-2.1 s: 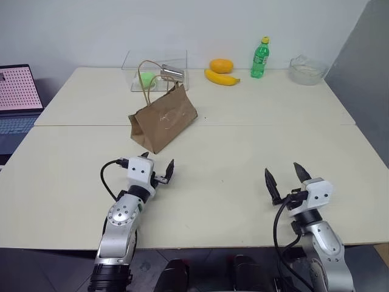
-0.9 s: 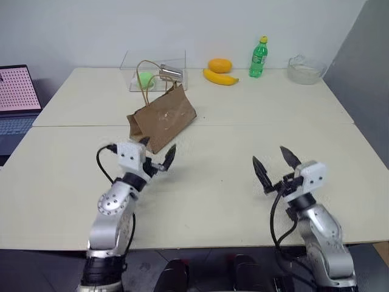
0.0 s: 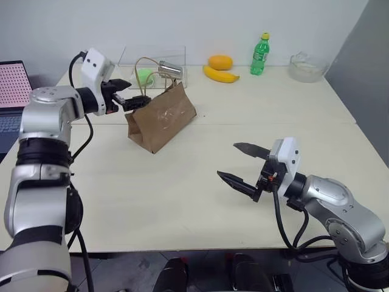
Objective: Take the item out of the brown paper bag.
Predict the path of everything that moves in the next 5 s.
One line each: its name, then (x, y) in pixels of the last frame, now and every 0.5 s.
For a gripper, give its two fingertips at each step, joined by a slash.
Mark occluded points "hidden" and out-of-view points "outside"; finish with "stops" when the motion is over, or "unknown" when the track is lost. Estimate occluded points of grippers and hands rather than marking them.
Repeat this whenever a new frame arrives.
brown paper bag: (163, 117) (159, 116) (171, 118) (186, 121) (201, 125) (206, 125) (205, 125) (207, 125) (208, 125) (205, 122) (205, 120)
left gripper: (132, 85)/(151, 99) (146, 95)/(157, 109) (160, 102)/(167, 111) (175, 107)/(179, 112) (190, 112)/(193, 115) (195, 110)/(198, 116) (179, 96)/(183, 114) (171, 144)/(173, 152) (185, 159)/(186, 161) (184, 144)/(185, 146) (176, 135)/(182, 141)
right gripper: (217, 172)/(233, 145) (210, 168)/(226, 137) (213, 168)/(230, 138) (216, 171)/(236, 141) (218, 175)/(240, 145) (217, 175)/(241, 147) (216, 173)/(240, 144) (222, 168)/(245, 142) (223, 171)/(245, 146) (223, 172)/(245, 147) (226, 158)/(245, 135)

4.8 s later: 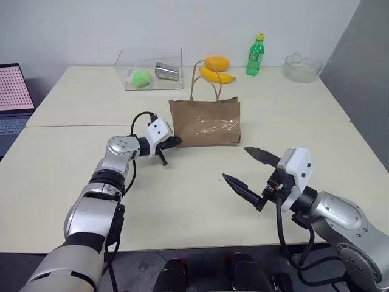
brown paper bag: (205, 120) (205, 120) (205, 121) (204, 125) (204, 135) (207, 155) (208, 160) stops
left gripper: (181, 139)/(182, 141) (168, 129)/(182, 140) (159, 126)/(183, 146) (170, 143)/(192, 165) (169, 159)/(186, 183) (170, 164)/(184, 195) (190, 168)/(191, 200) (202, 175)/(198, 205) (203, 175)/(199, 205) (198, 169)/(199, 198) (194, 162)/(198, 192)
right gripper: (222, 173)/(244, 148) (232, 134)/(248, 116) (236, 100)/(243, 93) (224, 105)/(225, 102) (221, 135)/(222, 133) (221, 155)/(221, 148) (225, 191)/(232, 174) (229, 205)/(238, 185) (230, 208)/(239, 188) stops

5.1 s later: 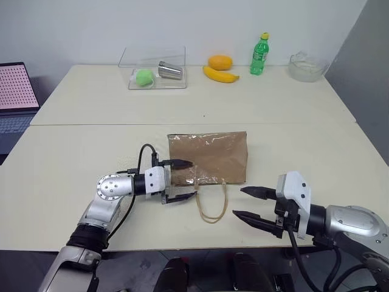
brown paper bag: (208, 160) (208, 160) (208, 160) (208, 160) (208, 160) (208, 153) (210, 151) (211, 151) (215, 147) (215, 139) (216, 147)
left gripper: (193, 164)/(198, 193) (196, 171)/(196, 200) (200, 173)/(198, 203) (211, 184)/(206, 215) (216, 194)/(215, 203) (221, 169)/(218, 172) (222, 165)/(219, 170) (224, 158)/(221, 161) (229, 119)/(227, 122) (223, 77)/(222, 80) (234, 99)/(234, 102)
right gripper: (232, 211)/(240, 190) (234, 212)/(242, 191) (235, 212)/(243, 191) (234, 211)/(241, 190) (234, 211)/(241, 190) (230, 231)/(235, 207) (204, 217)/(209, 195) (209, 206)/(210, 203) (209, 206)/(209, 203) (209, 206)/(210, 203) (224, 203)/(230, 181)

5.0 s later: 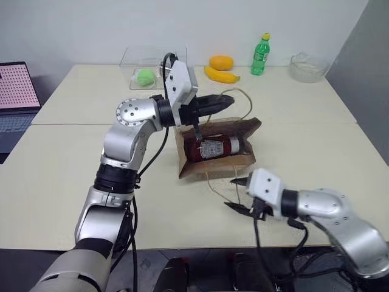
brown paper bag: (216, 147) (215, 145) (215, 145) (215, 148) (214, 149) (213, 145) (210, 141) (212, 131) (207, 131) (207, 129) (208, 127)
red ketchup bottle: (214, 148) (212, 147) (213, 147) (212, 149) (211, 150) (211, 148) (192, 149) (254, 46) (284, 141) (279, 150) (278, 150)
left gripper: (234, 99)/(234, 102) (233, 104)/(232, 107) (228, 95)/(228, 98) (230, 92)/(230, 95) (230, 91)/(230, 94) (223, 92)/(222, 95) (219, 86)/(218, 89) (217, 84)/(216, 87) (219, 85)/(218, 88) (201, 83)/(205, 91) (177, 82)/(190, 94)
right gripper: (224, 203)/(230, 181) (226, 181)/(232, 160) (209, 153)/(215, 138) (205, 158)/(208, 139) (202, 158)/(204, 141) (204, 157)/(205, 140) (198, 164)/(201, 137) (242, 82)/(263, 50) (281, 152)/(288, 133) (268, 156)/(278, 135) (254, 149)/(271, 127)

